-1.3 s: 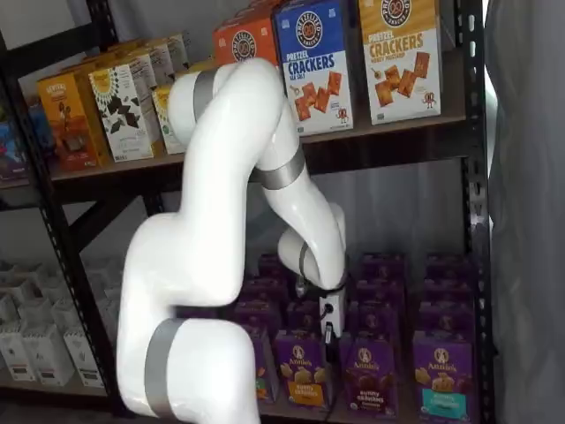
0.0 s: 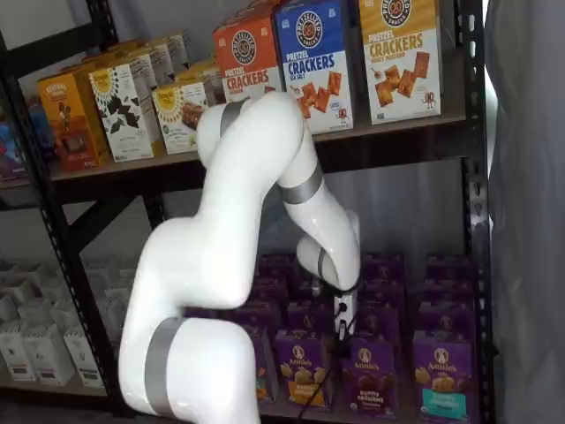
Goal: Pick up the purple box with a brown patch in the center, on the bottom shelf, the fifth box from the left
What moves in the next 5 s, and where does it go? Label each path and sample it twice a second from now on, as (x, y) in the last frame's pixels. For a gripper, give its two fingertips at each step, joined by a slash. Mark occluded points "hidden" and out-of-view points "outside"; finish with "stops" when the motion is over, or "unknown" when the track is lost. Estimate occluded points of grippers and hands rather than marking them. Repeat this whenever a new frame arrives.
purple Annie's box with brown patch: (370, 376) (370, 376) (370, 376) (370, 376) (370, 376) (370, 376) (370, 377) (370, 377) (365, 382) (356, 391) (348, 398)
gripper: (345, 354)/(349, 323) (352, 361)/(356, 332) (355, 360)/(359, 332) (357, 362)/(360, 332) (357, 362)/(360, 340) (357, 363)/(359, 341) (356, 360)/(358, 345) (356, 360)/(358, 347) (355, 362)/(356, 351) (343, 373)/(345, 361) (332, 380)/(335, 366)

